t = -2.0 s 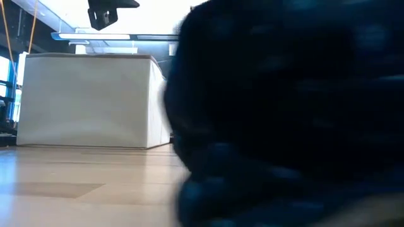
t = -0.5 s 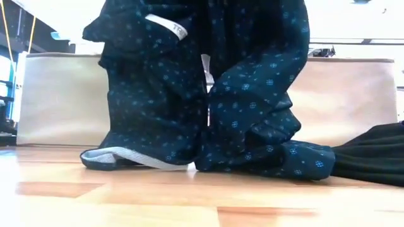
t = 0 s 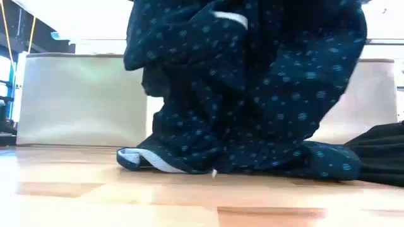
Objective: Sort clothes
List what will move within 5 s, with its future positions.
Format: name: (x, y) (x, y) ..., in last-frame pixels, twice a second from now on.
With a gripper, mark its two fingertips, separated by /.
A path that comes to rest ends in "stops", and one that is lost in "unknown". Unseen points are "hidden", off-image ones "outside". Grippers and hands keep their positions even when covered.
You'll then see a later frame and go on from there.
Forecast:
navy patterned shirt: (245, 82) (259, 79) (235, 70) (209, 57) (172, 27) (136, 15) (110, 25) (107, 37) (110, 50) hidden hidden
robot's left gripper: (203, 11)/outside outside outside outside outside outside outside outside (109, 52)/(111, 52) (105, 103)/(107, 103) (101, 121)/(103, 121)
robot's right gripper: outside outside outside/(239, 4) outside outside outside outside outside outside outside outside

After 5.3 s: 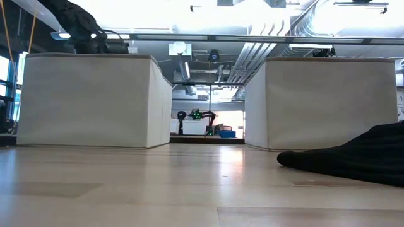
black garment: (363, 156) (363, 156) (363, 156) (363, 156) (363, 156) (363, 156) (363, 156) (363, 156) (363, 156) (363, 155) (323, 115)
robot's left gripper: (99, 122)/(103, 122) (95, 122)/(106, 122) (96, 135)/(110, 136) (102, 111)/(115, 112) (98, 73)/(109, 72) (114, 39)/(124, 29) outside outside outside outside outside

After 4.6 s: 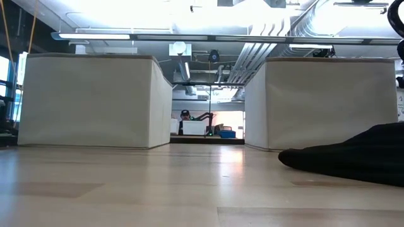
black garment: (363, 155) (313, 105) (264, 56) (227, 15) (231, 14) (133, 38) (139, 22) (121, 22) hidden hidden hidden
robot's left gripper: outside outside outside outside outside outside outside outside (123, 103)/(125, 102) (117, 115)/(123, 113) (115, 70)/(123, 64)
robot's right gripper: outside (358, 131)/(359, 131) outside outside outside outside outside outside outside stops

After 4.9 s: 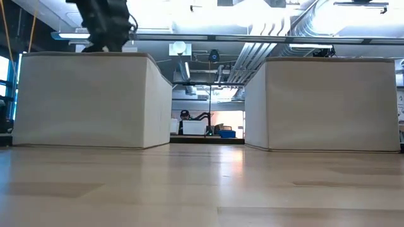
robot's left gripper: (111, 74)/(120, 67) (129, 99)/(138, 94) (116, 112)/(126, 111) (116, 42)/(123, 34) outside outside outside outside outside outside outside
robot's right gripper: outside outside outside outside outside outside outside outside (367, 34)/(367, 34) (337, 48)/(337, 48) (317, 64)/(317, 64)

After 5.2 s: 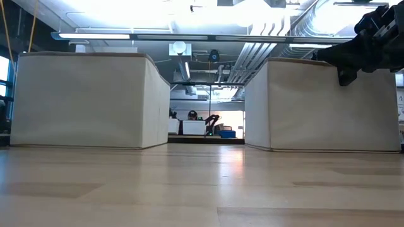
robot's left gripper: outside outside (100, 8)/(100, 8) (110, 26)/(110, 26) (106, 41)/(106, 41) outside outside (85, 32)/(85, 32) (105, 46)/(105, 46) (106, 32)/(106, 32) (94, 17)/(94, 17)

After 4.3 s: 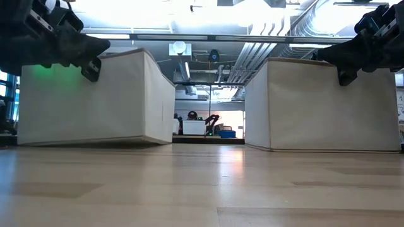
robot's left gripper: (111, 46)/(111, 46) (98, 22)/(98, 22) (93, 27)/(93, 27) (92, 48)/(92, 48) stops
robot's right gripper: (317, 63)/(317, 63) (317, 63)/(317, 63) (317, 63)/(317, 63) (317, 63)/(317, 63) (317, 63)/(317, 63) (319, 63)/(319, 63) (330, 60)/(330, 60) stops

